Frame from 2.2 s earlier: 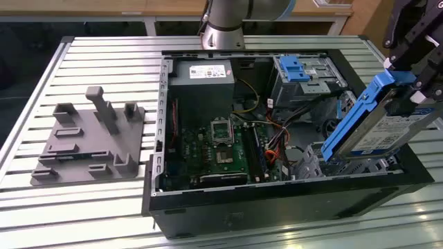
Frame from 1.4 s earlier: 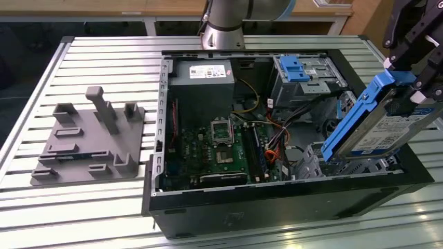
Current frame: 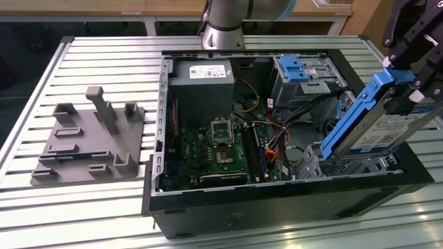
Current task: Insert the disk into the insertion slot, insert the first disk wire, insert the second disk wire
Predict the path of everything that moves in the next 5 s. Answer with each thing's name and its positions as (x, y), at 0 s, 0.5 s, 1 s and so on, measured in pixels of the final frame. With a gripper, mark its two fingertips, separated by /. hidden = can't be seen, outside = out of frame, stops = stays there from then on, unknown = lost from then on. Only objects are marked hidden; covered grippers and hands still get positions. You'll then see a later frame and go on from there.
hard disk in blue caddy: (384, 118) (382, 113) (380, 110) (379, 108) (380, 108) (381, 108) (380, 106) (380, 103) stops
gripper: (380, 91)/(393, 108) (377, 87)/(389, 104) (375, 83)/(386, 100) (375, 83)/(386, 100) (375, 83)/(386, 100) (377, 83)/(388, 100) (380, 82)/(392, 99) (378, 79)/(389, 95) (374, 76)/(384, 92) stops

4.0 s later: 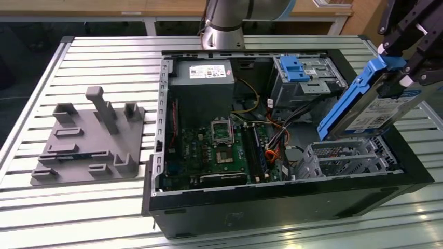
gripper: (374, 76)/(384, 92) (371, 76)/(382, 91) (373, 77)/(383, 92) (373, 77)/(383, 92) (373, 77)/(384, 93) (374, 78)/(385, 94) (373, 80)/(384, 95) (373, 81)/(383, 97) (372, 83)/(383, 99) (372, 85)/(383, 101) (371, 87)/(382, 102)

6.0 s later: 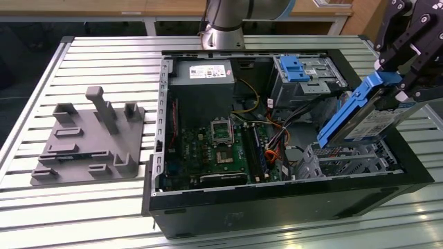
hard disk in blue caddy: (376, 111) (375, 113) (374, 114) (374, 115) (374, 117) (373, 119) (372, 121) (371, 122) stops
gripper: (371, 89)/(381, 105) (369, 91)/(380, 107) (369, 93)/(379, 109) (368, 94)/(378, 110) (367, 96)/(378, 112) (367, 98)/(377, 114) (366, 100)/(376, 116) (364, 102)/(375, 118) stops

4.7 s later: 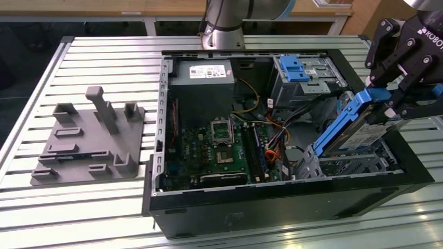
hard disk in blue caddy: (369, 124) (369, 124) (368, 124) (368, 125) (366, 127) (364, 130) (362, 133) (359, 136) (356, 140) (352, 143) (348, 147)
gripper: (363, 104)/(373, 120) (362, 104)/(372, 119) (361, 103)/(371, 119) (360, 104)/(370, 120) (359, 107)/(369, 123) (358, 110)/(367, 126) (355, 114)/(364, 130) (352, 119)/(361, 134) (350, 123)/(358, 138) (347, 126)/(355, 141) (346, 125)/(356, 143)

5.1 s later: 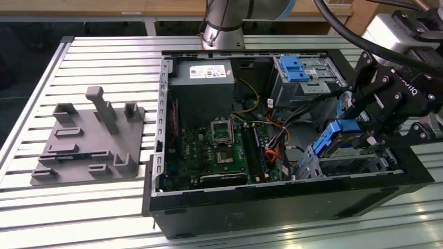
hard disk in blue caddy: (347, 147) (346, 148) (345, 148) (338, 158) (334, 164) stops
gripper: (346, 124)/(357, 144) (346, 122)/(358, 145) (345, 121)/(359, 146) (344, 118)/(361, 148) (344, 119)/(361, 149) (344, 119)/(361, 149) (344, 119)/(360, 149) (346, 118)/(363, 147) (350, 115)/(367, 144) stops

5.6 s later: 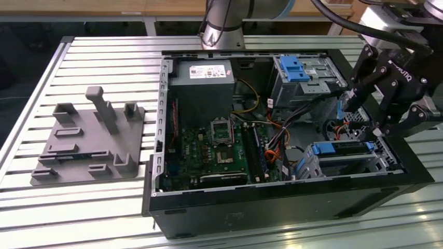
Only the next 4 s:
gripper: (349, 112)/(364, 139) (346, 109)/(361, 134) (346, 105)/(362, 128) (354, 103)/(369, 125) (356, 105)/(372, 126) (357, 108)/(373, 126) (357, 115)/(367, 127) (356, 117)/(365, 127) (358, 120)/(363, 126)

